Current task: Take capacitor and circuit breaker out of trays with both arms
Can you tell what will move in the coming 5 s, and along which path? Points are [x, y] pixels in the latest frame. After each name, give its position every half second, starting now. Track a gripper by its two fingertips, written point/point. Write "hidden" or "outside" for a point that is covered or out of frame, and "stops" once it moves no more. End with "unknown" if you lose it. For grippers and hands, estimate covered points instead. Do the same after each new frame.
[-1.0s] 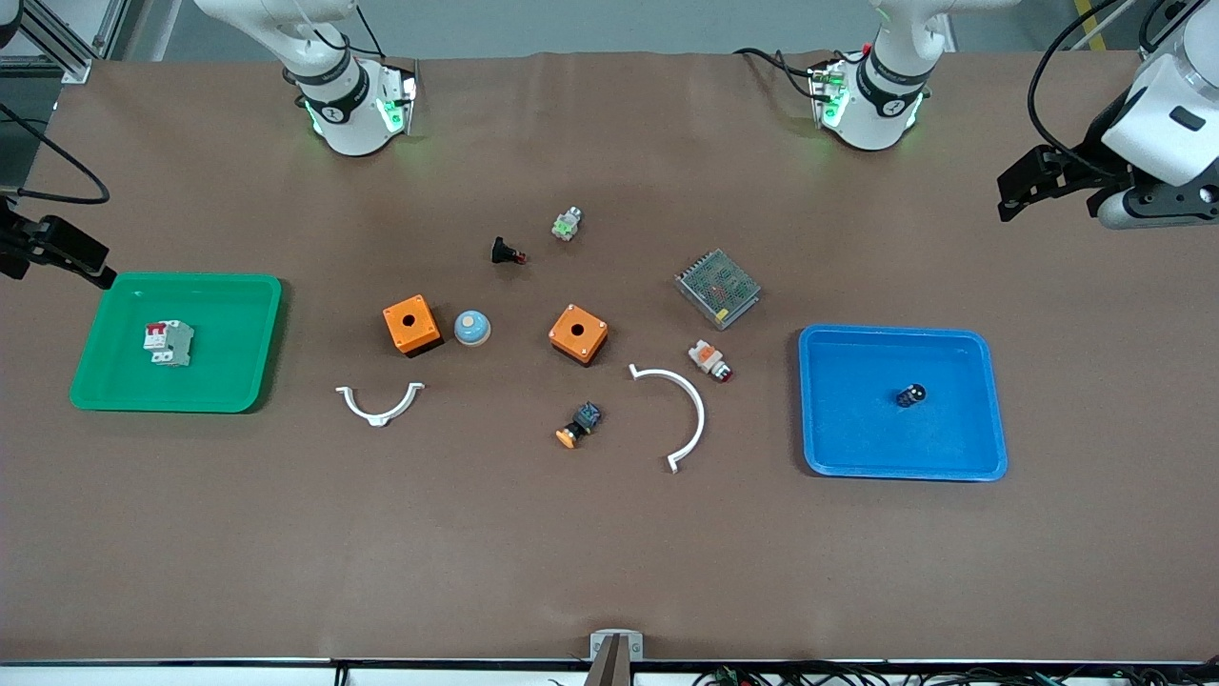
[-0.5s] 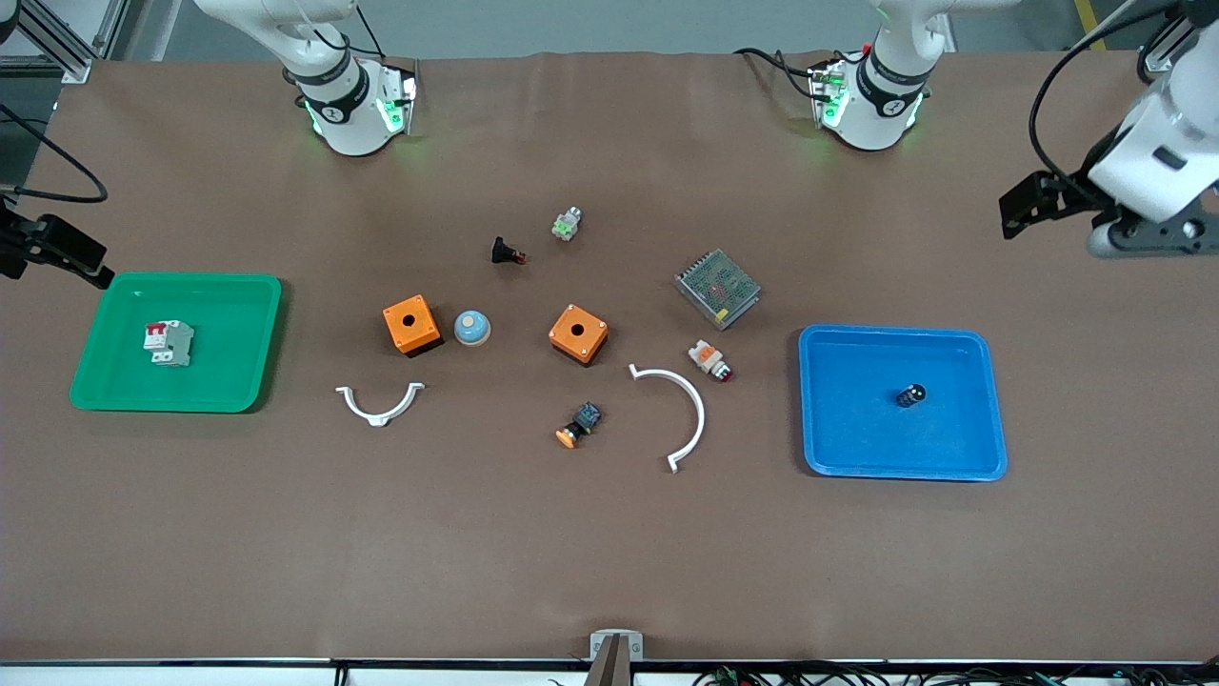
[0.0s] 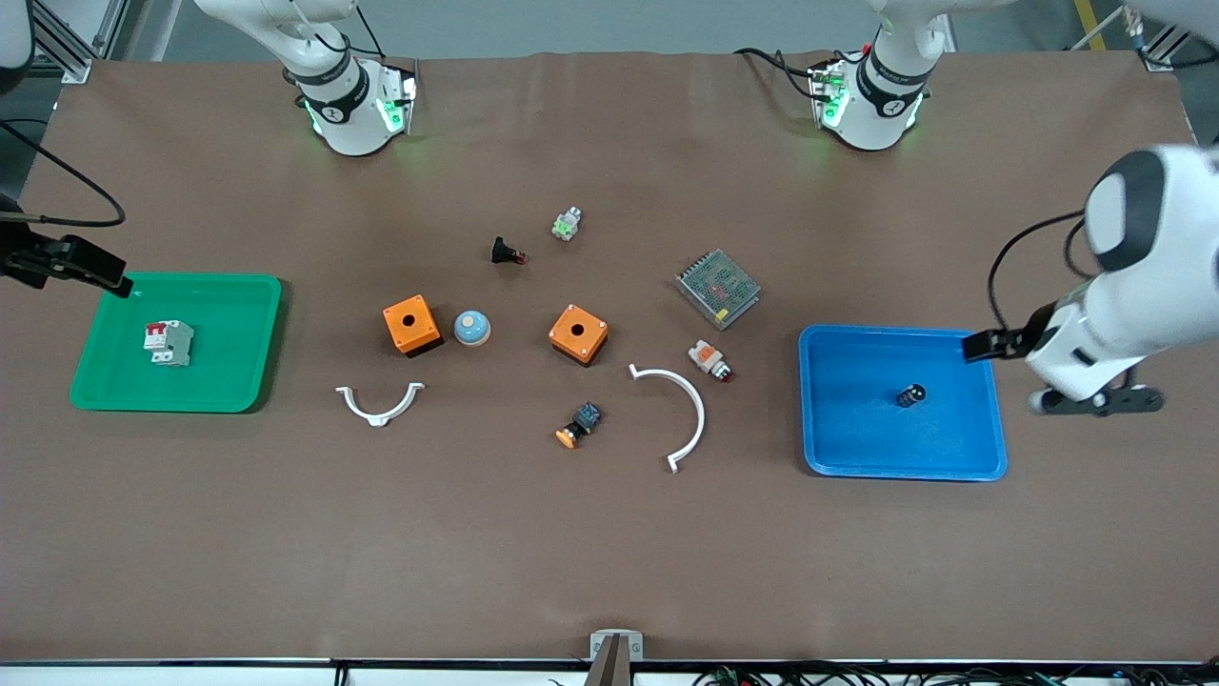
white and red circuit breaker: [168, 343] [168, 343] [168, 343] [168, 343] [168, 343] [168, 343] [205, 351] [276, 367] [344, 382] [392, 386] [440, 390]
small black capacitor: [912, 394] [912, 394] [912, 394] [912, 394] [850, 372] [780, 346] hidden hidden hidden hidden hidden
robot's left gripper: [969, 356]/[1034, 353] [911, 392]/[957, 391] [898, 389]/[934, 389] [903, 394]/[928, 393] [910, 392]/[928, 392] [817, 355]/[837, 353] [689, 330]/[706, 325] [633, 309]/[649, 303] [629, 322]/[664, 308] [724, 378]/[778, 353] [907, 386]/[977, 370]
robot's right gripper: [53, 279]/[130, 287] [34, 320]/[105, 327] [49, 329]/[107, 329] [117, 340]/[168, 336] [124, 341]/[173, 335] [147, 338]/[173, 334] [153, 338]/[173, 335] [200, 360]/[222, 360] [335, 369]/[358, 371] [438, 378]/[459, 381] [460, 382]/[481, 387]

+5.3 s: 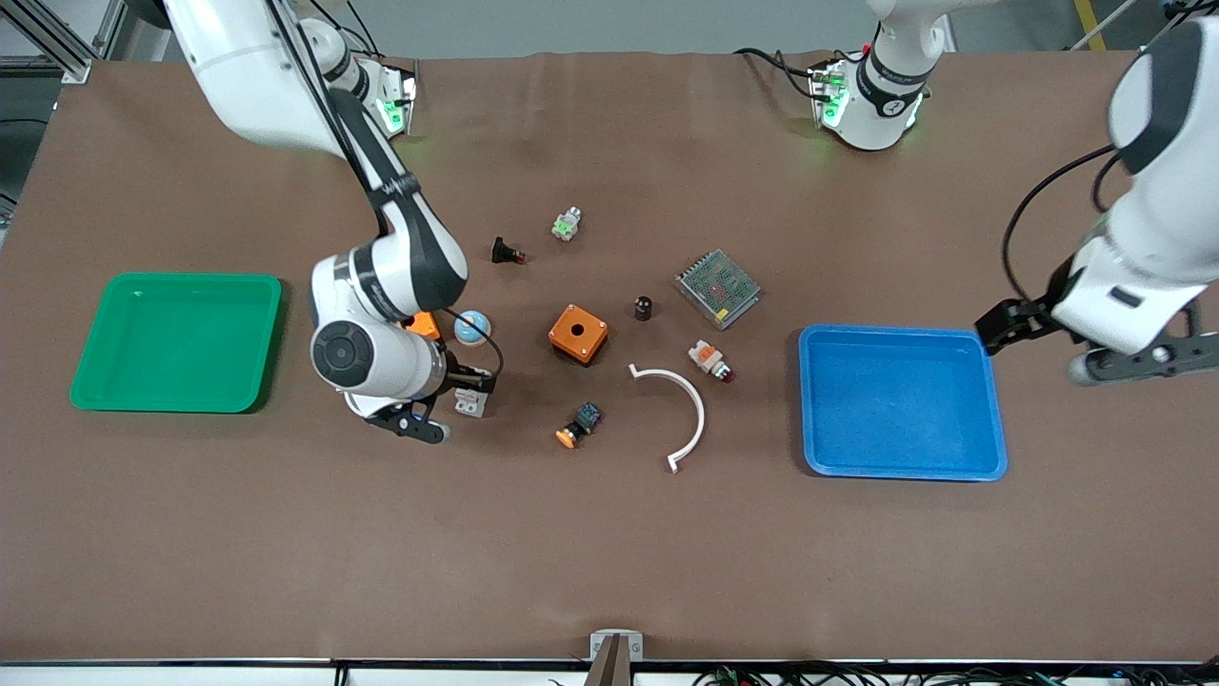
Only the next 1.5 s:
robot's left gripper: [991, 347]/[1070, 336] [1014, 296]/[1095, 287] [1011, 260]/[1092, 250] [1004, 241]/[1083, 233]
robot's right gripper: [447, 367]/[487, 379] [323, 280]/[382, 294] [184, 260]/[247, 267] [69, 245]/[140, 248]

